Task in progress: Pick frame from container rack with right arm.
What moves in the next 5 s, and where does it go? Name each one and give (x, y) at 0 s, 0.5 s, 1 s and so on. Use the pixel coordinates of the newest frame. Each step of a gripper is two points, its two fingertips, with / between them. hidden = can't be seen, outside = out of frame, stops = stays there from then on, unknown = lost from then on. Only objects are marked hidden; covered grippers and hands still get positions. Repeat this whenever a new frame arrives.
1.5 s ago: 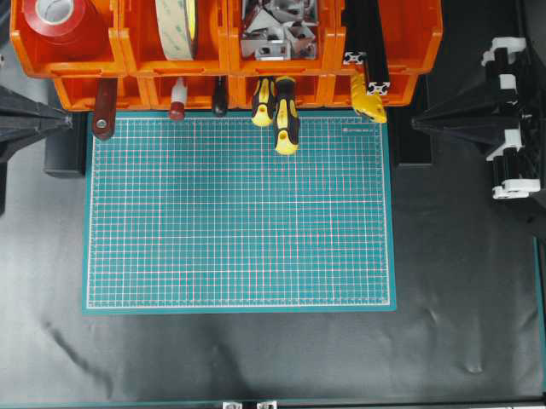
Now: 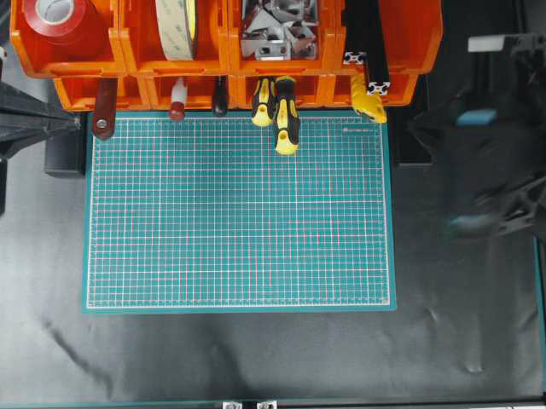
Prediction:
long black aluminium frame: (374, 39) (374, 39) (374, 39) (374, 39) (374, 39) (374, 39) (374, 39) (386, 42) (380, 98) (346, 223) (307, 284)
robot's left gripper: (64, 105)/(63, 112) (64, 103)/(63, 110) (64, 103)/(64, 110) (54, 99)/(53, 107) (53, 99)/(53, 107) (53, 99)/(53, 107) (53, 99)/(53, 106) (53, 100)/(53, 107) (38, 96)/(37, 103) (14, 86)/(14, 94) (1, 82)/outside
robot's right gripper: (414, 132)/(414, 119) (411, 130)/(414, 120) (407, 135)/(410, 128) (400, 146)/(415, 105) (367, 122)/(380, 79) (366, 106)/(378, 62) (363, 94)/(374, 60) (375, 92)/(381, 75) (387, 153)/(395, 141) (351, 324)/(355, 319) (337, 361)/(332, 357)

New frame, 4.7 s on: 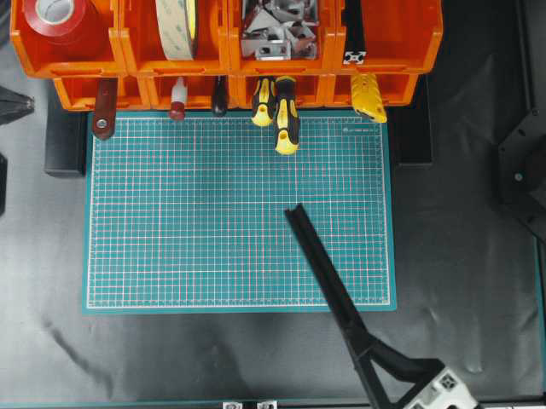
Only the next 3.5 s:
long black aluminium frame: (328, 279) (292, 287) (256, 243) (242, 230) (241, 231) (243, 231) (248, 231) (249, 232)
robot's right gripper: (350, 347)/(350, 342) (323, 337)/(314, 333) (276, 271)/(263, 265) (256, 249)/(241, 242) (260, 260)/(245, 251) (272, 271)/(245, 251) (287, 283)/(255, 250) (273, 283)/(259, 230)

